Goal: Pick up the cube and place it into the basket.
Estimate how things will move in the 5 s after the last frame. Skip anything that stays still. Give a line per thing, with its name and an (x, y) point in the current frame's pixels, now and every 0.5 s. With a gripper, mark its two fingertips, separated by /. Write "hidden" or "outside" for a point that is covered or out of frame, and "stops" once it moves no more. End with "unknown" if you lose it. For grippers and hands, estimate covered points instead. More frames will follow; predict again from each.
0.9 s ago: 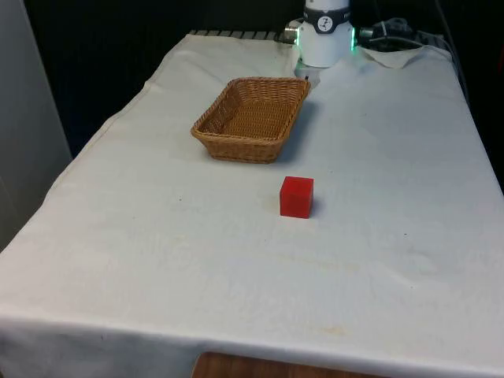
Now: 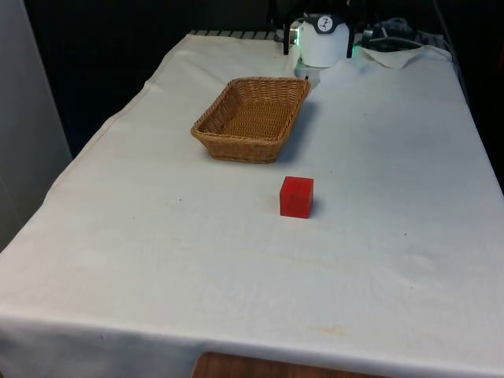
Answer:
red cube: (297, 197) (297, 197) (297, 197) (297, 197) (297, 197) (297, 197) (297, 197) (297, 197) (296, 183) (294, 166) (291, 147)
gripper: (286, 54)/(349, 57) (286, 90)/(347, 95) (284, 111)/(344, 118) (282, 130)/(341, 138) (276, 150)/(333, 159) (275, 165)/(327, 174) (276, 179)/(322, 187) (278, 193)/(317, 200) (277, 182)/(314, 188) (276, 165)/(312, 171) (273, 146)/(308, 152)

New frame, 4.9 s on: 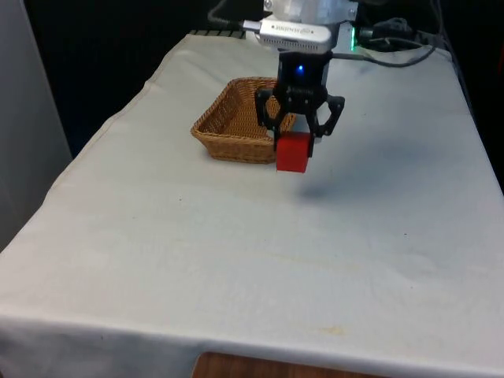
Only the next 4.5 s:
red cube: (293, 152) (282, 128) (270, 111) (262, 97) (257, 91) (254, 100) (252, 111) (250, 115) stops
gripper: (276, 151)/(310, 157) (265, 128)/(298, 133) (254, 111)/(286, 117) (246, 97)/(277, 102) (241, 90)/(271, 96) (239, 98)/(267, 104) (237, 106)/(268, 112) (232, 105)/(271, 111) (228, 100)/(272, 107) (226, 80)/(272, 87)

